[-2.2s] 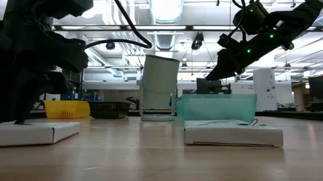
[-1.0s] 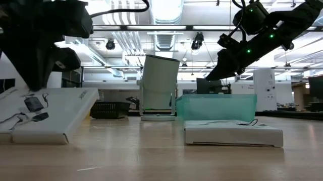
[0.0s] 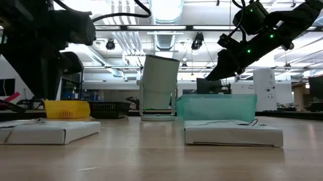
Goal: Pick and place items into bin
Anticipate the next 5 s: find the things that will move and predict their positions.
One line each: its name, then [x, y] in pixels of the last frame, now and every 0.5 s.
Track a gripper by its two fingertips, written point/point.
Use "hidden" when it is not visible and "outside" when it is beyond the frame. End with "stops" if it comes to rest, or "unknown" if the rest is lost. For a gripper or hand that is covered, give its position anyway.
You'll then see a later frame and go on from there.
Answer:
white printed cardboard box: [43, 131] [43, 131] [43, 131] [43, 131] [44, 115] [44, 98] [75, 72] [102, 75] [113, 88] [115, 98] [117, 99]
robot's left gripper: [51, 98]/[44, 96] [41, 68]/[17, 49] [10, 118]/outside [22, 126]/outside outside [24, 98]/[24, 98] [91, 65]/[91, 65] [117, 71]/[117, 71] [121, 89]/[121, 89] [124, 94]/[124, 94] [125, 94]/[126, 94]

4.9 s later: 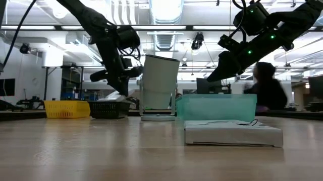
white printed cardboard box: [116, 98] [120, 103] [120, 103] [120, 103] [120, 103] [117, 106] [116, 107] [115, 108] [114, 109] stops
robot's left gripper: [125, 94]/[125, 94] [123, 94]/[128, 94] [137, 84]/[141, 83] [139, 84]/[139, 84] [136, 95]/[136, 95] [128, 96]/[128, 96] [127, 89]/[127, 89] [118, 91]/[118, 91] [117, 95]/[117, 95] [113, 98]/[113, 98] [110, 80]/[110, 80]

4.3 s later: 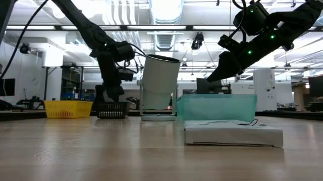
white printed cardboard box: [231, 133] [231, 133] [231, 133] [231, 133] [231, 133] [231, 133] [231, 133] [225, 133] [213, 128] [205, 68] [201, 46]
robot's left gripper: [115, 99]/[115, 99] [110, 90]/[110, 90] [118, 62]/[118, 62] [104, 54]/[104, 54] [87, 61]/[87, 61] [82, 66]/[82, 66] [79, 67]/[79, 67] [80, 67]/[80, 67] [80, 67]/[80, 67] [109, 48]/[109, 48] [142, 25]/[140, 25]
robot's right gripper: [207, 81]/[210, 80] [207, 81]/[210, 80] [207, 81]/[210, 80] [213, 58]/[204, 61] [282, 23]/[247, 17] [271, 80]/[229, 70] [292, 131]/[247, 120] [276, 155]/[250, 148] [252, 130]/[251, 130] [237, 73]/[237, 73] outside

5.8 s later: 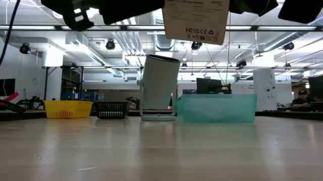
white printed cardboard box: [196, 9] [187, 3] [172, 8] [138, 17] [116, 27] [115, 56] [114, 77] [115, 86] [116, 94] [114, 101] [112, 109]
robot's left gripper: outside/[164, 4] outside outside outside [113, 18]/[113, 18] [115, 58]/[116, 58] [112, 72]/[113, 72] [116, 89]/[118, 89] [114, 91]/[116, 90] [110, 90]/[119, 87] [123, 69]/[129, 65]
robot's right gripper: outside outside outside [207, 14]/[187, 16] [208, 65]/[198, 65] [218, 83]/[208, 82] [212, 79]/[203, 78] [211, 79]/[201, 77] stops

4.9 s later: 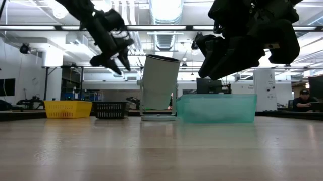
robot's left gripper: [120, 73]/[127, 70] [131, 34]/[132, 31] [88, 22]/[87, 21] [73, 25]/[73, 25] [75, 31]/[75, 31] [74, 46]/[74, 46] [73, 45]/[73, 45] [74, 46]/[74, 46] [74, 51]/[74, 51] [75, 55]/[75, 55] [76, 59]/[76, 59]
robot's right gripper: [209, 78]/[201, 76] [204, 72]/[198, 71] [199, 64]/[197, 64] [208, 24]/[207, 26] [232, 41]/[231, 42] [250, 45]/[249, 46] [256, 44]/[255, 45] stops

